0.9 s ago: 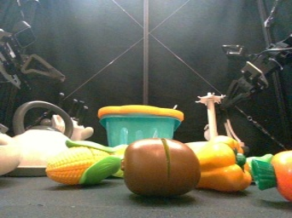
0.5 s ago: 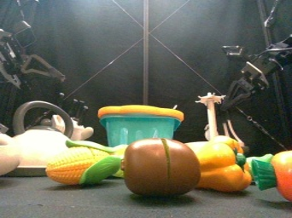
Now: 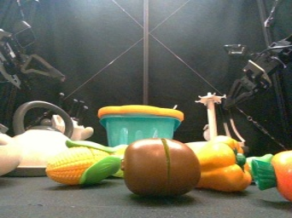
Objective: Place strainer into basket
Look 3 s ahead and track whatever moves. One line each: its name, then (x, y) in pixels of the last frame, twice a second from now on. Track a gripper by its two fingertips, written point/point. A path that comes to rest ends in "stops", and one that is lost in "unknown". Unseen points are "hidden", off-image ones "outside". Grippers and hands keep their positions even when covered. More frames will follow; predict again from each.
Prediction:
white toy strainer with dark handle: (234, 130) (237, 127) (236, 121) (230, 113) (202, 105) (174, 96) (158, 91)
right gripper: (224, 106)/(227, 108) (226, 105)/(229, 107) (224, 96)/(228, 99) (218, 88)/(222, 90) (196, 79)/(199, 81) (174, 70)/(177, 72) (161, 64)/(164, 67)

